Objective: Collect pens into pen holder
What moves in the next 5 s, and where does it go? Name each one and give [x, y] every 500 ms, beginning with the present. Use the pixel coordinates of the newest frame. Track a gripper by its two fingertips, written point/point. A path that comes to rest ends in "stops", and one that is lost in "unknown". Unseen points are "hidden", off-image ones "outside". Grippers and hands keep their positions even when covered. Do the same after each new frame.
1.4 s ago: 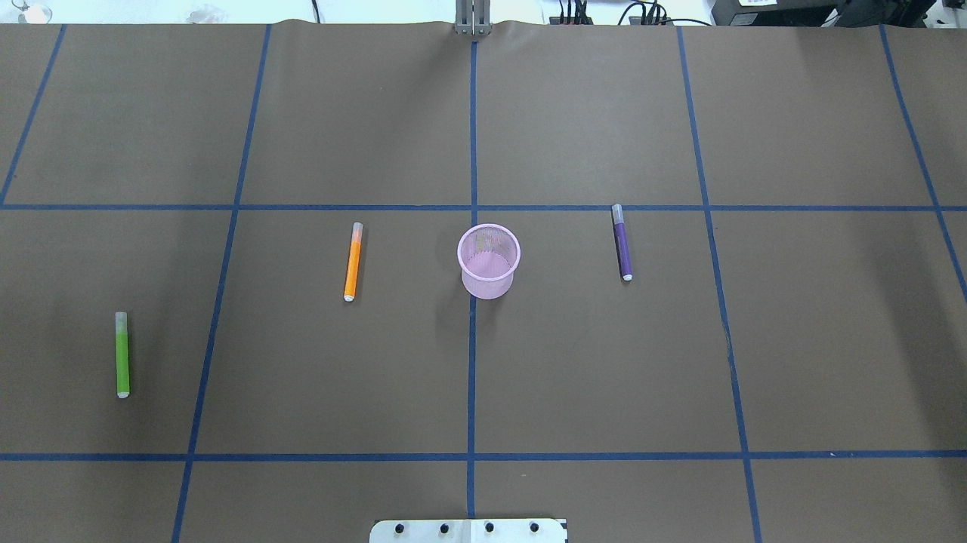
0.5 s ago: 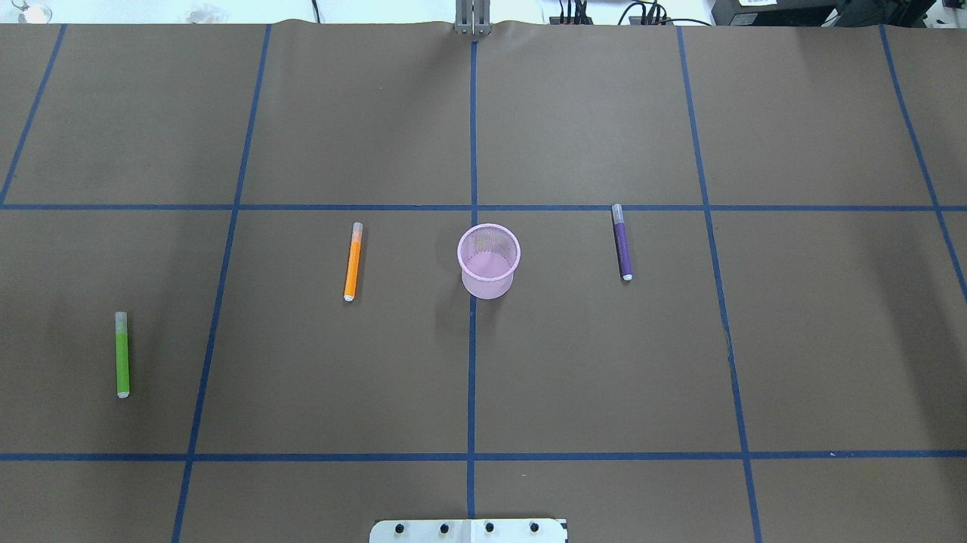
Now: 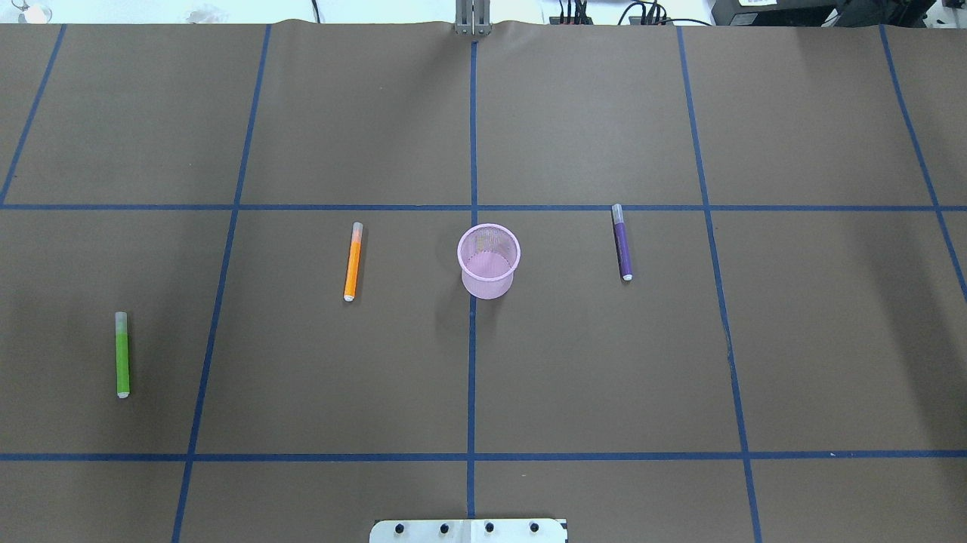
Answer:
robot's left gripper: outside outside outside/[55, 211] [38, 299]/[99, 284] [75, 328]/[135, 312] [100, 334]/[158, 320] [99, 337]/[150, 326] [102, 339]/[142, 329] [106, 339]/[137, 332] [117, 337]/[129, 335] [128, 333]/[138, 330]

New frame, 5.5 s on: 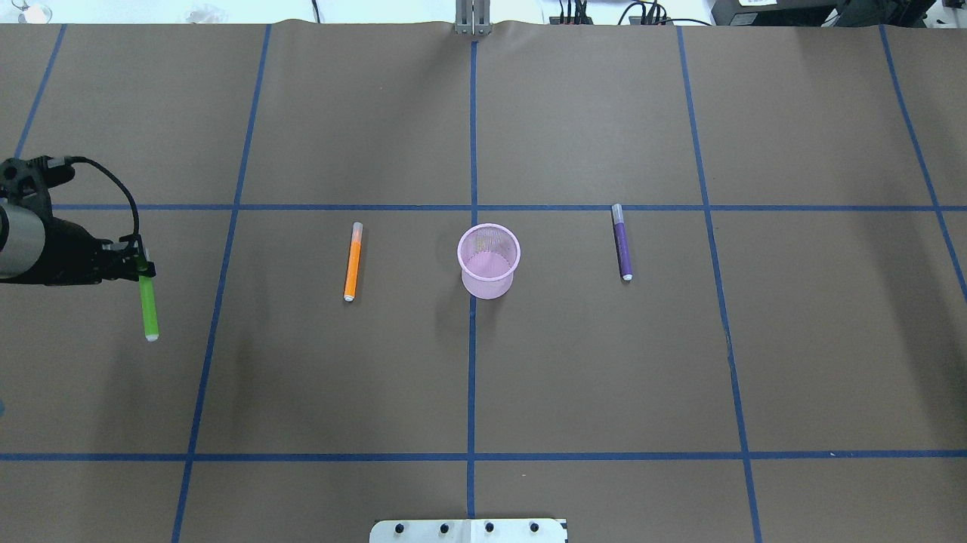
green pen: [147, 294] [207, 179] [254, 118] [305, 83] [350, 93] [395, 102] [414, 113] [421, 120] stops
robot's left gripper: [145, 272]/[155, 269] [198, 156]/[209, 152] [238, 91]/[249, 85] [290, 49]/[302, 45] [333, 41]/[345, 39] [390, 67]/[401, 68] [417, 91]/[428, 92] stops

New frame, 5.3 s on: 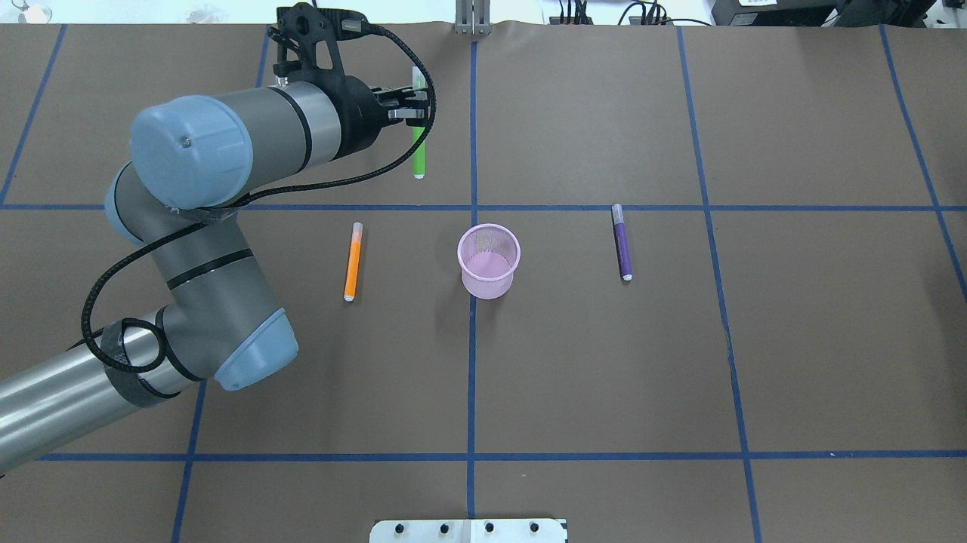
green pen: [419, 122] [419, 122] [428, 133] [456, 167] [478, 197] [486, 212] [489, 222] [489, 230] [493, 242] [496, 250] [496, 250]
yellow pen: hidden hidden hidden hidden hidden hidden hidden hidden hidden [919, 94] [843, 84]
robot's left gripper: [416, 95]/[427, 96] [416, 95]/[427, 96] [423, 103]/[433, 105] [453, 143]/[463, 145] [481, 170]/[491, 172] [486, 187]/[496, 189] [486, 200]/[496, 202] [486, 205]/[499, 207] [467, 200]/[522, 211] [453, 202]/[510, 212] [419, 199]/[473, 206]
robot's right gripper: outside outside outside outside outside outside outside [965, 167]/outside [952, 124]/[961, 123] [919, 62]/[928, 59] [855, 26]/[864, 23]

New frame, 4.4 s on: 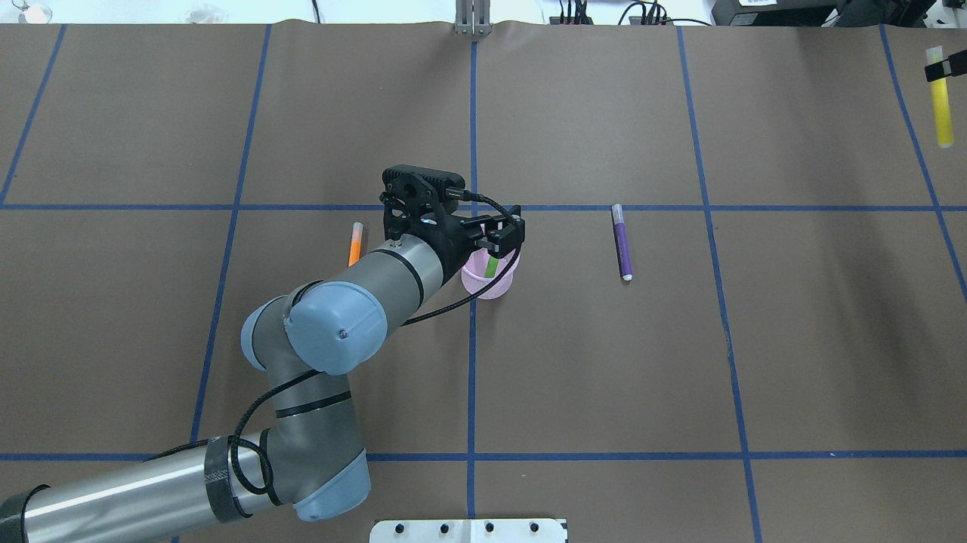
yellow pen: [940, 97] [863, 87] [787, 77] [736, 77] [707, 85] [678, 94] [666, 103] [661, 107] stops
robot's left gripper: [461, 200]/[518, 210] [432, 202]/[487, 210] [379, 185]/[430, 190] [339, 191]/[392, 192] [319, 221]/[373, 221] [328, 224]/[378, 224] [340, 233]/[378, 234] [344, 239]/[374, 240] stops
robot's right gripper: [928, 76]/[936, 73] [884, 31]/[892, 27] [771, 43]/[780, 40] [734, 44]/[742, 41] [693, 53]/[702, 49] [668, 69]/[676, 65] [658, 80]/[666, 75] [651, 85]/[659, 80] stops

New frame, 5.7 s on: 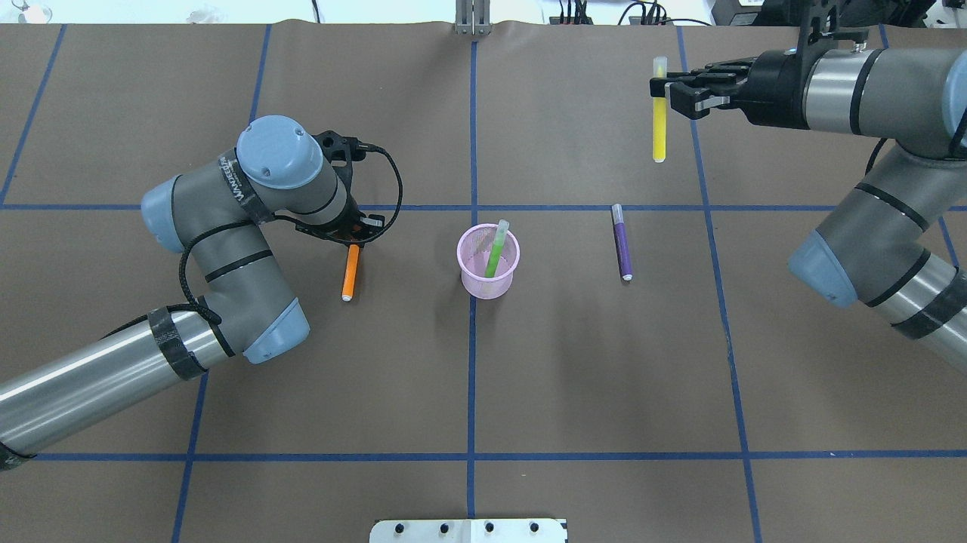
orange pen: [352, 261] [355, 251] [359, 219] [353, 184] [345, 169] [338, 160] [337, 159] [337, 160] [337, 160] [341, 153] [336, 125]
yellow pen: [659, 110] [658, 108] [650, 107] [573, 121] [519, 152] [477, 189] [473, 208] [479, 215] [485, 232] [489, 249] [489, 249]
robot's left gripper: [352, 242]/[363, 243] [358, 239]/[368, 240] [360, 196]/[370, 196] [354, 153]/[364, 154] [343, 136]/[354, 137] [339, 133]/[350, 133] [338, 133]/[349, 133] [338, 133]/[349, 134] [338, 134]/[349, 134] [340, 127]/[351, 127] [340, 93]/[350, 93]
robot's right gripper: [650, 87]/[658, 83] [649, 85]/[657, 81] [644, 84]/[652, 80] [575, 88]/[584, 84] [480, 138]/[490, 135] [462, 170]/[472, 167] [463, 188]/[473, 184] [470, 197]/[479, 193] [467, 203]/[485, 194] [458, 217]/[508, 193] [502, 199]/[554, 179]

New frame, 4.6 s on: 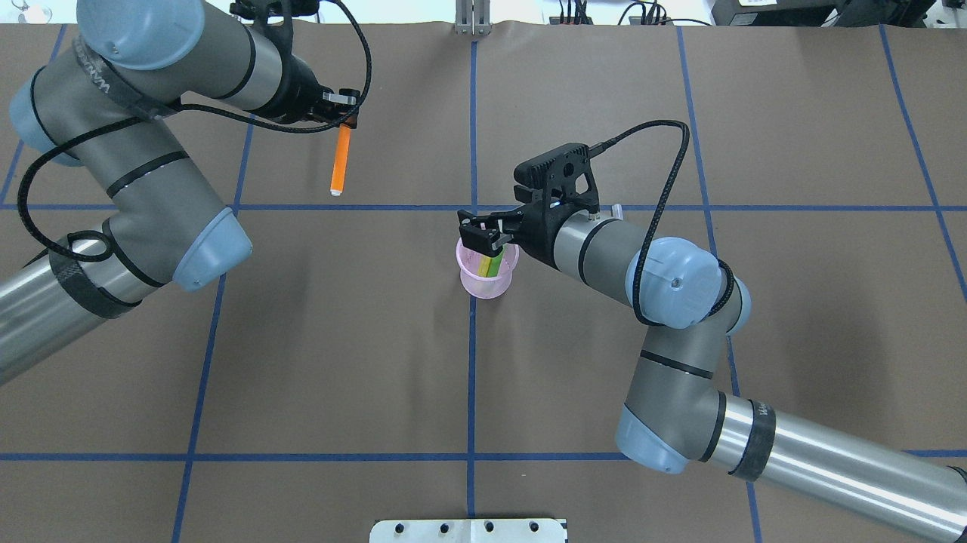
orange pen: [343, 149] [333, 116] [381, 143] [435, 186] [463, 210] [479, 213] [474, 220] [481, 238] [480, 249] stops
robot's left gripper: [343, 121]/[354, 121] [333, 87]/[343, 87] [371, 119]/[381, 119] [429, 157]/[440, 158] [458, 186]/[468, 187] [473, 186]/[484, 188] [470, 194]/[481, 195] [476, 212]/[487, 214] [469, 214]/[504, 219] [460, 196]/[518, 202] [438, 166]/[497, 170]
robot's right gripper: [462, 216]/[513, 192] [523, 190]/[576, 172] [597, 193]/[652, 184] [635, 192]/[690, 197] [627, 192]/[681, 199] [619, 197]/[672, 203] [614, 203]/[667, 207] [613, 202]/[666, 206] [610, 207]/[662, 211] [603, 217]/[655, 220] [600, 228]/[650, 228]

